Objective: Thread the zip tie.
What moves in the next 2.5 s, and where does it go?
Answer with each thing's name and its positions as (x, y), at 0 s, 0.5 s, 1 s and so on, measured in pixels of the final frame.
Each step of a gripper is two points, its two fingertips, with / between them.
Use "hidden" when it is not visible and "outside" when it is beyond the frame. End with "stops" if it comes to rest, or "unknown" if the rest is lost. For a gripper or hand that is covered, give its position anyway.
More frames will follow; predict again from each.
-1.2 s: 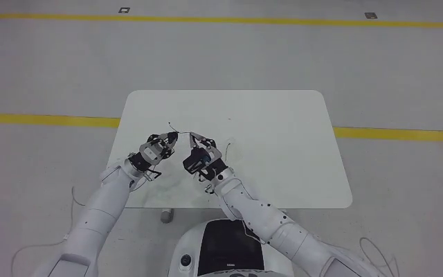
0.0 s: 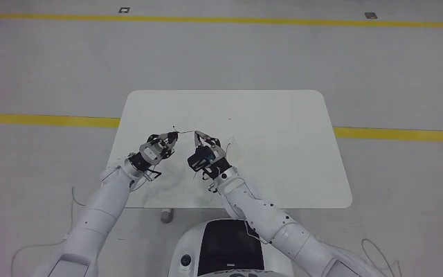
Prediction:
black zip tie: (185, 132) (186, 132) (188, 132) (190, 133) (190, 136) (190, 139)
robot's right gripper: (196, 130)/(196, 130) (198, 130)/(198, 130) (200, 130)/(200, 130) (202, 130)/(203, 130) (204, 129)/(205, 129) (213, 128)/(213, 128)

